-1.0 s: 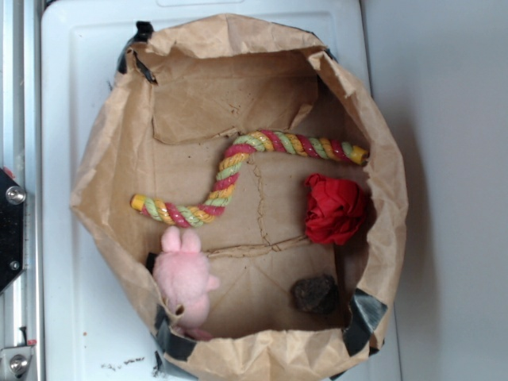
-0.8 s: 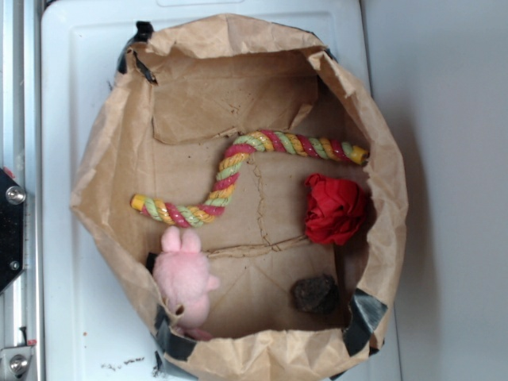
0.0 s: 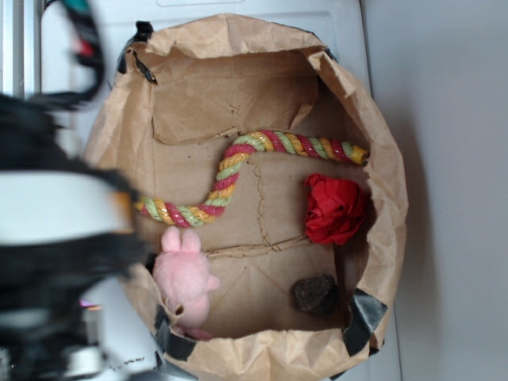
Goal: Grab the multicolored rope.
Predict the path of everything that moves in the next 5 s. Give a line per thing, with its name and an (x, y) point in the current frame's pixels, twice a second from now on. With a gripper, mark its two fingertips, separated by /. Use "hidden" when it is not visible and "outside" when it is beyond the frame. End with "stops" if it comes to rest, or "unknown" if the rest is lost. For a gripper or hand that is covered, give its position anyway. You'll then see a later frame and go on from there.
multicolored rope: (242, 171) (242, 171) (242, 171) (233, 171) (233, 171) (232, 171) (230, 175) (230, 174) (233, 175) stops
black robot gripper: (48, 294)/(48, 190) (193, 271)/(193, 167) (264, 242)/(266, 143) (256, 166)/(258, 92) (260, 168)/(260, 95) (257, 169)/(257, 96) (246, 171)/(240, 99) (238, 156)/(233, 119) (233, 156)/(229, 137) (221, 168)/(214, 116) (217, 182)/(208, 108)

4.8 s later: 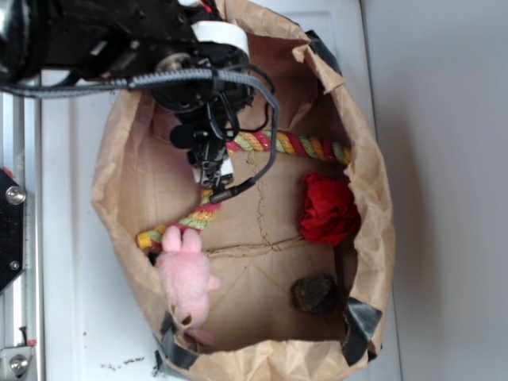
multicolored rope: (233, 177) (235, 178) (238, 179) (240, 180) (243, 180) (244, 180) (250, 187) (238, 185) (213, 176) (200, 167) (194, 155)
black robot gripper: (214, 176)/(205, 103) (221, 190)/(212, 115) (228, 203)/(219, 126) (247, 209)/(239, 129) (275, 208)/(267, 127) (287, 207)/(273, 124) (287, 189)/(278, 146) (270, 177)/(265, 154) (243, 171)/(239, 148) (226, 166)/(223, 141) (215, 152)/(211, 126)

